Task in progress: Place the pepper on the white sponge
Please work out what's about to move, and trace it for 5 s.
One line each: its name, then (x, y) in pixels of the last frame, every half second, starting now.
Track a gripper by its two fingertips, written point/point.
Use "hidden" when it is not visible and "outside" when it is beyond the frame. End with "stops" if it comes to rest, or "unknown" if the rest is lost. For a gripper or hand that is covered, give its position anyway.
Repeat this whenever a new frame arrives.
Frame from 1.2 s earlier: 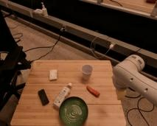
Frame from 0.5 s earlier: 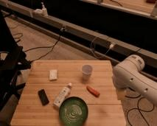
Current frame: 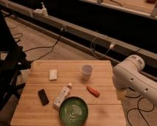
red chili pepper: (93, 91) (93, 91) (93, 91) (93, 91) (93, 91) (93, 91) (93, 91) (92, 92) (87, 93) (75, 94) (70, 88)
robot's right gripper: (120, 98)/(114, 78) (120, 97)/(114, 78) (110, 97)/(107, 79) (105, 97)/(103, 80) (102, 96)/(101, 80) (98, 97)/(98, 81) (97, 99)/(97, 87) (97, 94)/(97, 91) (93, 93)/(93, 92) (79, 94)/(79, 93) (79, 93)/(79, 92)

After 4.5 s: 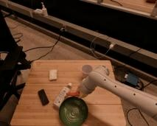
red chili pepper: (75, 94) (70, 88) (66, 83) (59, 78) (55, 75) (56, 72) (55, 71) (53, 72) (52, 73) stops
robot's right gripper: (79, 94)/(79, 93) (79, 93)/(79, 92) (71, 83)/(70, 82) (60, 76)/(60, 75) (60, 76)/(59, 75) (61, 72)/(60, 71) (59, 71)/(58, 71) (57, 75)/(56, 70) (58, 78)/(55, 66) (57, 77)/(55, 65) (58, 75)/(56, 62)

